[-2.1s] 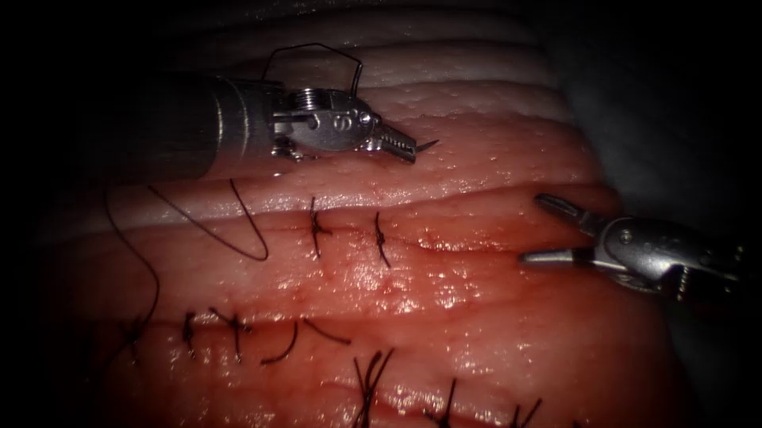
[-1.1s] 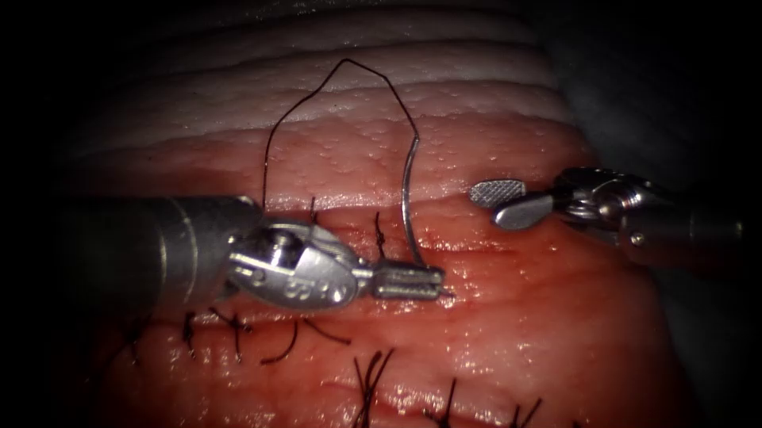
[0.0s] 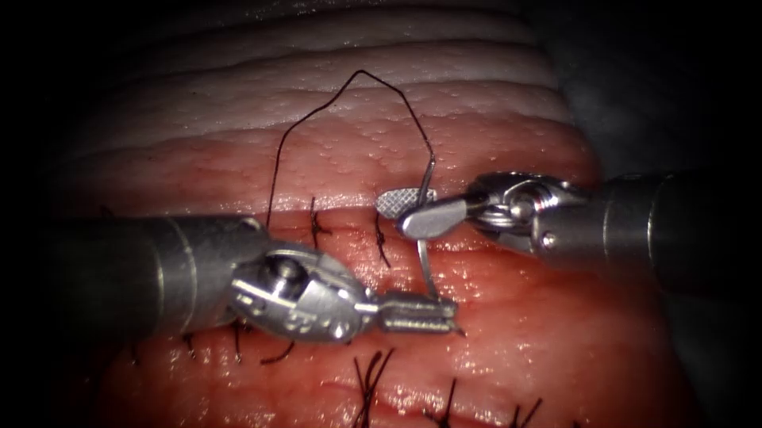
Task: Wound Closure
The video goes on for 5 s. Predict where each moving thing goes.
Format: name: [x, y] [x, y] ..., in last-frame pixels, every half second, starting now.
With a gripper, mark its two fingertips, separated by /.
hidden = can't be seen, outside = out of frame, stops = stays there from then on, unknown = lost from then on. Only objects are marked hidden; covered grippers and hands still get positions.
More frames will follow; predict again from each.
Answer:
curved metal suture needle: [429, 253] [425, 253] [418, 257] [429, 221] [444, 199] [446, 179] [436, 174] [427, 178] [423, 193] [414, 228] [412, 246]
black suture thread: [269, 196] [268, 197] [264, 197] [278, 190] [286, 183] [289, 178] [285, 184] [278, 192] [270, 202] [262, 212] [263, 217]
left gripper: [456, 309]/[452, 327] [452, 313]/[450, 331] [445, 313]/[443, 332] [445, 288]/[444, 330] [451, 274]/[451, 290] [443, 267]/[443, 277] [428, 279]/[428, 289] [422, 295]/[422, 304] [422, 299]/[422, 309] [419, 298]/[419, 309] [415, 296]/[415, 306]
right gripper: [377, 204]/[399, 227] [380, 218]/[406, 239] [380, 232]/[387, 238] [402, 189]/[405, 198] [428, 149]/[426, 162] [435, 129]/[430, 143] [426, 126]/[421, 144] [414, 134]/[410, 154] [407, 155]/[403, 173] [399, 193]/[395, 211] [401, 218]/[395, 237]

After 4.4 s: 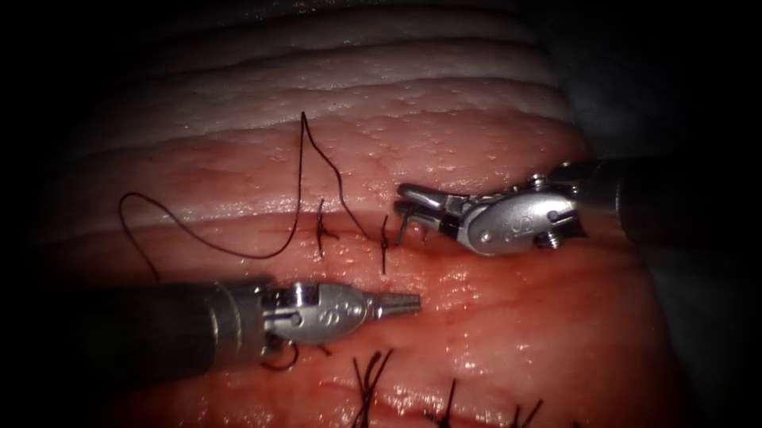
curved metal suture needle: [414, 225] [413, 243] [411, 258] [407, 269] [398, 279] [396, 295] [416, 296] [419, 294] [420, 288] [415, 278] [404, 281]
black suture thread: [262, 212] [263, 216] [265, 220] [266, 224] [263, 230] [265, 237] [280, 233] [276, 231] [272, 228] [268, 222] [264, 221]
left gripper: [420, 298]/[420, 309] [416, 297]/[416, 307] [407, 298]/[407, 308] [398, 304]/[398, 315] [389, 312]/[389, 322] [374, 309]/[374, 320] stops
right gripper: [399, 188]/[395, 206] [401, 213]/[395, 232] [398, 233]/[393, 251] [392, 245]/[388, 262] [383, 256]/[380, 272] [386, 271]/[383, 287] [407, 268]/[402, 283] [411, 269]/[407, 284] [413, 264]/[409, 280] [405, 255]/[400, 273] [395, 261]/[390, 277]

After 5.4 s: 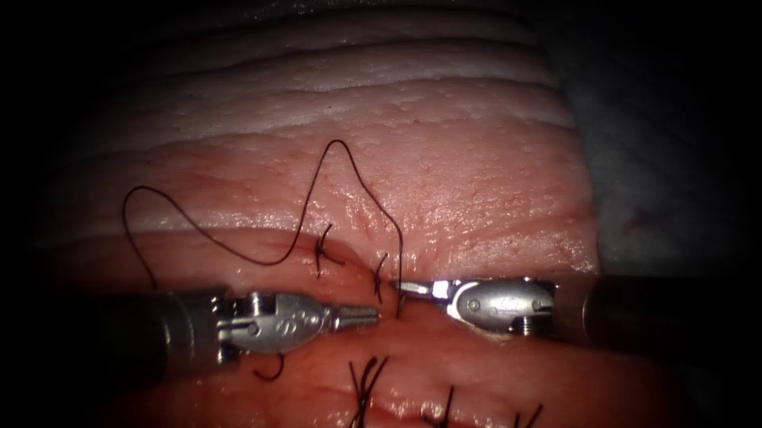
curved metal suture needle: [402, 294] [420, 290] [424, 259] [433, 232] [440, 209] [437, 205] [423, 220] [410, 234] [416, 252] [420, 255] [424, 239]
black suture thread: [269, 221] [275, 221] [269, 212] [278, 204] [285, 199] [282, 197] [275, 191] [268, 184] [260, 193] [260, 191] [268, 179]
left gripper: [379, 310]/[379, 321] [388, 309]/[388, 319] [408, 304]/[408, 315] [426, 292]/[426, 302] [436, 284]/[436, 293] [420, 292]/[420, 302] [418, 296]/[418, 306] [417, 300]/[417, 310] stops
right gripper: [394, 284]/[393, 291] [413, 276]/[413, 285] [414, 246]/[416, 262] [421, 214]/[419, 231] [427, 184]/[423, 203] [426, 169]/[422, 188] [407, 181]/[404, 198] [388, 193]/[387, 207] [386, 199]/[385, 231] [388, 191]/[387, 238] [392, 169]/[390, 199]

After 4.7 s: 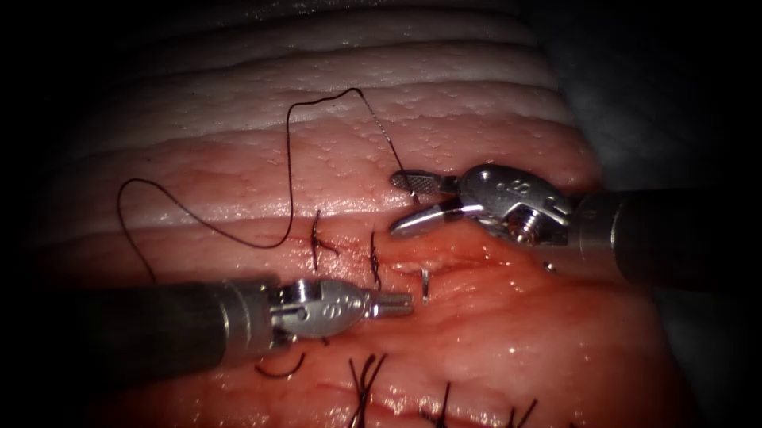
curved metal suture needle: [421, 247] [425, 233] [420, 264] [424, 270] [424, 255] [428, 267] [434, 297] [439, 298] [427, 180] [436, 200] [454, 243]
black suture thread: [265, 184] [269, 175] [264, 182] [269, 183] [274, 178] [274, 183] [276, 195] [286, 210] [307, 216] [307, 219] [301, 226]
left gripper: [412, 298]/[412, 310] [413, 298]/[413, 311] [414, 297]/[414, 310] [415, 285]/[415, 321] [424, 269]/[423, 322] [433, 282]/[432, 313] [442, 306]/[442, 327] [449, 313]/[447, 334] [443, 210]/[441, 232] [450, 234]/[449, 256] [466, 287]/[463, 305]
right gripper: [391, 180]/[391, 231] [393, 162]/[389, 177] [387, 200]/[385, 214] [423, 191]/[417, 224] [472, 165]/[466, 205] [477, 183]/[470, 222] [479, 191]/[472, 232] [480, 202]/[473, 242] [480, 212]/[476, 244] [480, 214]/[483, 237] [451, 232]/[461, 244]

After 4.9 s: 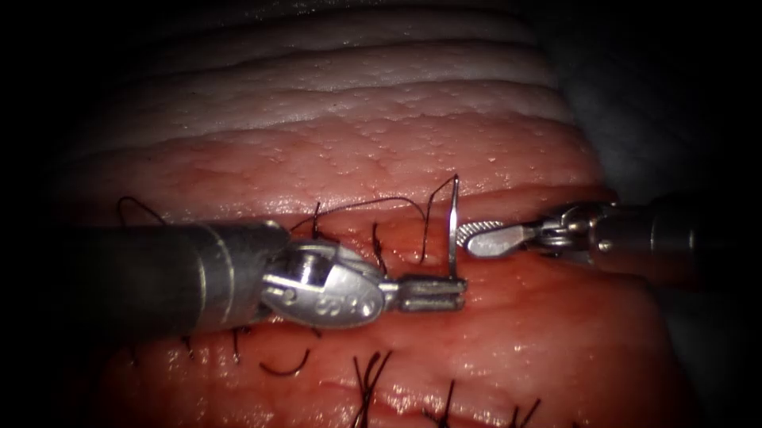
curved metal suture needle: [454, 241] [457, 248] [450, 254] [455, 258] [469, 250] [466, 256] [456, 254] [445, 236] [435, 243] [427, 255] [430, 259]
black suture thread: [301, 226] [302, 226] [299, 227] [301, 227] [309, 224] [310, 223] [306, 224] [301, 228] [296, 234] stops
left gripper: [466, 287]/[462, 304] [470, 290]/[467, 308] [464, 296]/[462, 314] [450, 267]/[445, 329] [432, 262]/[428, 308] [424, 265]/[423, 272] [421, 262]/[416, 273] [417, 273]/[407, 289] [416, 277]/[402, 295] [415, 276]/[400, 300] [411, 270]/[407, 315]
right gripper: [456, 233]/[466, 246] [431, 228]/[443, 238] [421, 238]/[427, 244] [426, 234]/[428, 241] [444, 211]/[445, 222] [442, 209]/[444, 222] [434, 202]/[435, 216] [428, 182]/[427, 197] [419, 194]/[416, 211] [413, 212]/[408, 231] [418, 221]/[413, 240]

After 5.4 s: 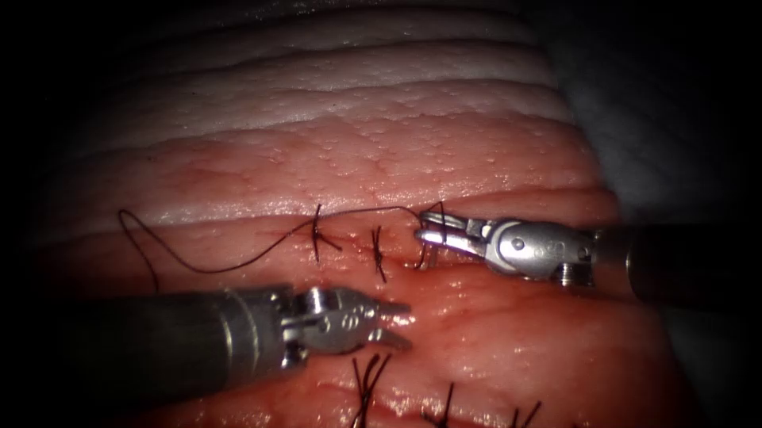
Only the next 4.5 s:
curved metal suture needle: [435, 252] [429, 244] [428, 249] [428, 255] [427, 264] [425, 277] [425, 299] [425, 313] [424, 301] [430, 265]
left gripper: [411, 308]/[411, 346] [427, 320]/[425, 353] [422, 327]/[421, 358] [416, 335]/[416, 362] [414, 340]/[415, 366] [413, 344]/[415, 370] [414, 351]/[419, 375] [412, 346]/[416, 370] [408, 341]/[408, 371] [429, 296]/[429, 346]
right gripper: [420, 216]/[416, 234] [416, 202]/[412, 219] [411, 203]/[408, 218] [407, 204]/[405, 218] [403, 213]/[402, 226] [401, 227]/[398, 240] [397, 252]/[396, 263] [397, 277]/[397, 284] [392, 256]/[394, 270] [462, 206]/[468, 220]

